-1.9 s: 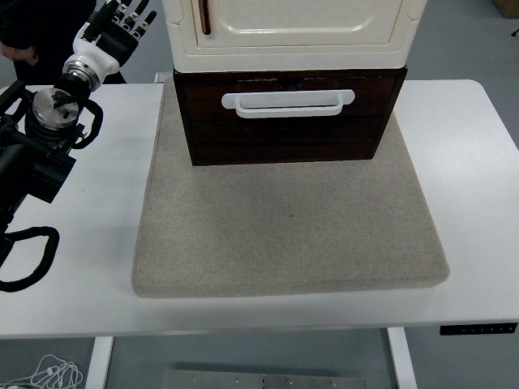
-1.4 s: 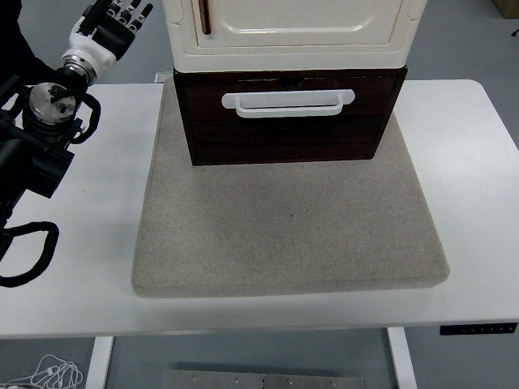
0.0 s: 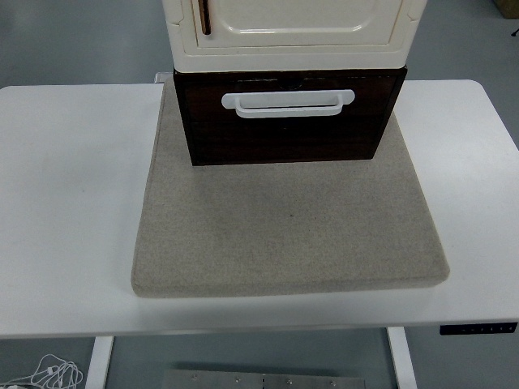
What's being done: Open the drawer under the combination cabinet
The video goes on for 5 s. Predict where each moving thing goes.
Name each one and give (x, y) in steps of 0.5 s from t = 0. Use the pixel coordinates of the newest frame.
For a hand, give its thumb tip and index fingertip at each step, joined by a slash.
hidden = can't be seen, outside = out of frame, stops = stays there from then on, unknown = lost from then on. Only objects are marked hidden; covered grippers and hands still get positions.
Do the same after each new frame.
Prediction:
black and white robot hand: outside outside outside (376, 97)/(370, 23) (322, 128)/(327, 62) (296, 144)/(298, 92) (297, 143)/(291, 95) (291, 143)/(285, 98) (289, 146)/(282, 103) stops

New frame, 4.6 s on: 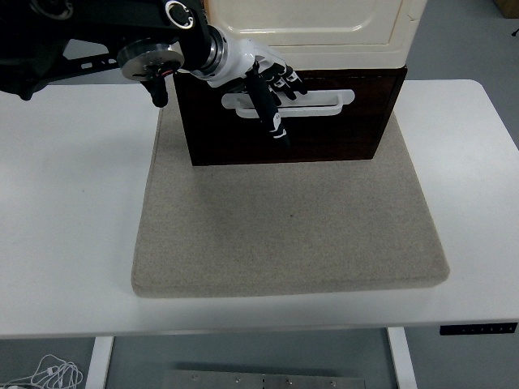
dark wooden drawer with white handle: (289, 99) (289, 99) (289, 99) (290, 101) (291, 106) (292, 110) (295, 115) (297, 121) stops
black and white robot hand: (287, 145)/(279, 105) (289, 150)/(281, 106) (289, 154)/(281, 108) (290, 159)/(284, 112) (297, 166)/(294, 120) (299, 174)/(300, 128) (302, 184)/(306, 138) (302, 194)/(315, 151) (310, 200)/(329, 158) (448, 59)/(441, 25) outside

